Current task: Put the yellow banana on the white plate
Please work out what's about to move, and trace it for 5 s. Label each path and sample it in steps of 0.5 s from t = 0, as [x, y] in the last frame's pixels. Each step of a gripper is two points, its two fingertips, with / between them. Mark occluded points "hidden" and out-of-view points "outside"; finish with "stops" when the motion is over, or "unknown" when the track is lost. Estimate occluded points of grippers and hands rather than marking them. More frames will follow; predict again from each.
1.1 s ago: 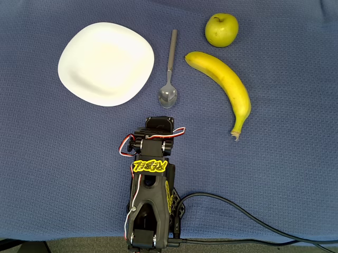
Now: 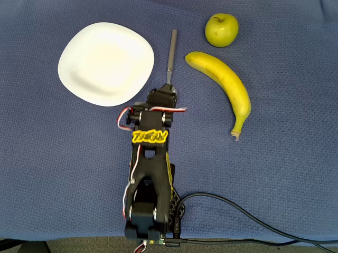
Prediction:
yellow banana: [228, 81] [228, 81] [228, 81] [228, 81] [228, 81] [228, 81] [229, 79] [227, 80] [220, 85] [202, 74] [170, 67]
black robot gripper: [162, 110]/[163, 103] [180, 100]/[184, 92] [198, 90]/[205, 80] [217, 80]/[227, 69] [220, 87]/[241, 70] [222, 91]/[247, 74] [225, 90]/[243, 73] [222, 90]/[237, 74] [214, 94]/[230, 77] [197, 83]/[211, 65] [167, 76]/[174, 56]

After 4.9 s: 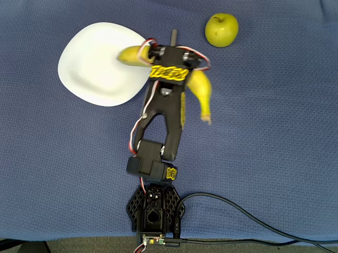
yellow banana: [175, 69] [150, 61] [130, 55] [121, 52] [112, 49] [112, 53] [112, 57] stops
black robot gripper: [171, 77]/[180, 57] [149, 70]/[151, 50] [133, 64]/[130, 43] [124, 60]/[120, 40] [115, 57]/[110, 37] [115, 61]/[111, 41] [115, 64]/[111, 44] [116, 67]/[111, 44] [116, 68]/[111, 42] [126, 77]/[123, 52] [144, 90]/[145, 70]

